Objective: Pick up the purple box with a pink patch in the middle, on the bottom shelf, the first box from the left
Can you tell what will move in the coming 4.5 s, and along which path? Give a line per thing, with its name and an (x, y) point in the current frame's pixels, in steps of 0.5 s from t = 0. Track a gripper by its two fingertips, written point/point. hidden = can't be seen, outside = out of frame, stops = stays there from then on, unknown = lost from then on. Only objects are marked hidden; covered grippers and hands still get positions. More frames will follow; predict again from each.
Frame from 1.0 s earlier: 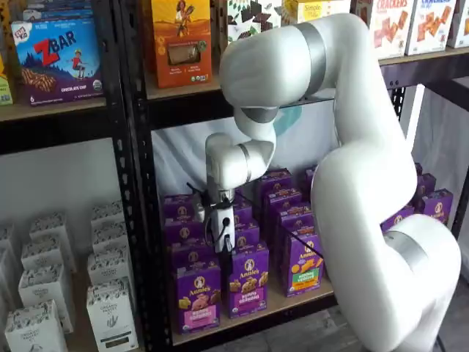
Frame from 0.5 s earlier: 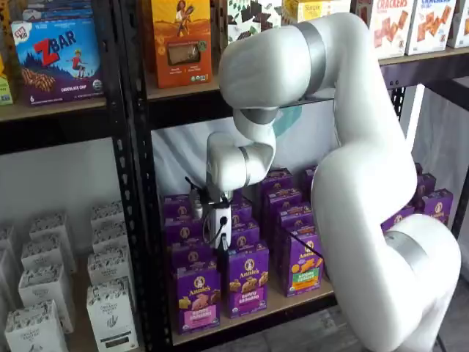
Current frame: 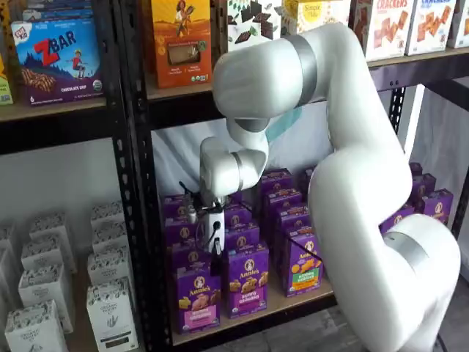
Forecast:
robot gripper: (215, 276)/(210, 259) (213, 282)/(208, 265) (213, 288)/(207, 270) (212, 293)/(206, 275) (211, 294)/(206, 278) (209, 295)/(206, 281) (208, 294)/(206, 284) (207, 293)/(206, 285) (209, 293)/(208, 285) (214, 292)/(212, 284)

